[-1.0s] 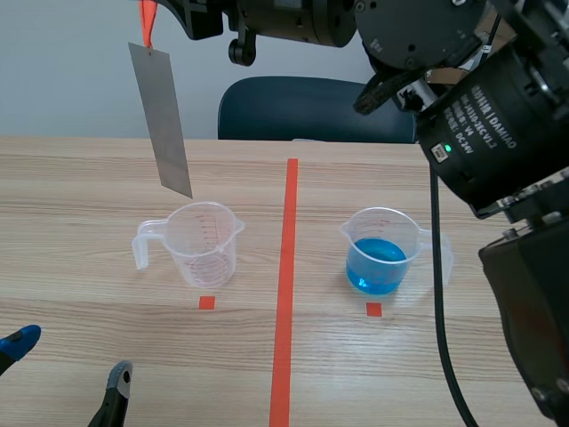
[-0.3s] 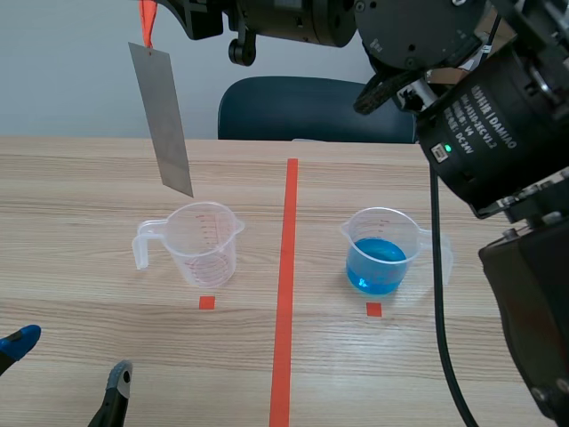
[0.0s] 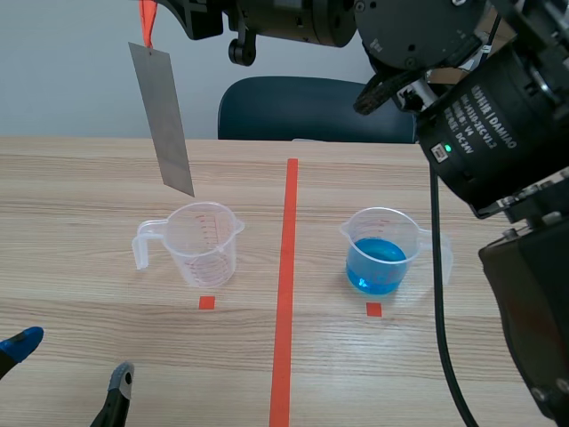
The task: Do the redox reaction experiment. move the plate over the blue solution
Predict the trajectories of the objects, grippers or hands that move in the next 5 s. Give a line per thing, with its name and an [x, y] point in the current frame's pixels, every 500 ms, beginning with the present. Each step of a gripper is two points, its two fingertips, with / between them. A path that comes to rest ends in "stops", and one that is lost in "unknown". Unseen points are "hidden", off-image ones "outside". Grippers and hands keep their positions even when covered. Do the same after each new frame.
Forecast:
gray metal plate with orange strap: [163, 117] [167, 125] [204, 114] [285, 114] [365, 114] [397, 119] [428, 124] [432, 127] [427, 120] stops
robot's left gripper: [44, 339]/[121, 369] [45, 341]/[122, 371] [35, 335]/[116, 366] [26, 354]/[81, 381] [6, 306]/[9, 309] [15, 267]/[15, 267] [52, 196]/[52, 196] [145, 195]/[145, 195] [204, 192]/[204, 192] [261, 198]/[261, 198] [292, 193]/[292, 193]

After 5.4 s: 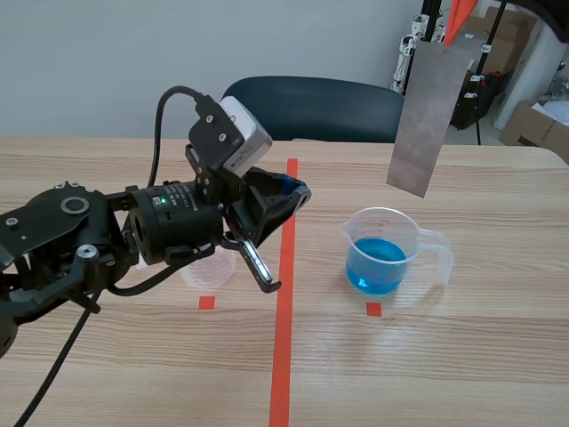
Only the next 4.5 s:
robot's left gripper: [304, 195]/[304, 195] [314, 211]/[314, 211] [315, 196]/[315, 196] [327, 193]/[327, 193] stops

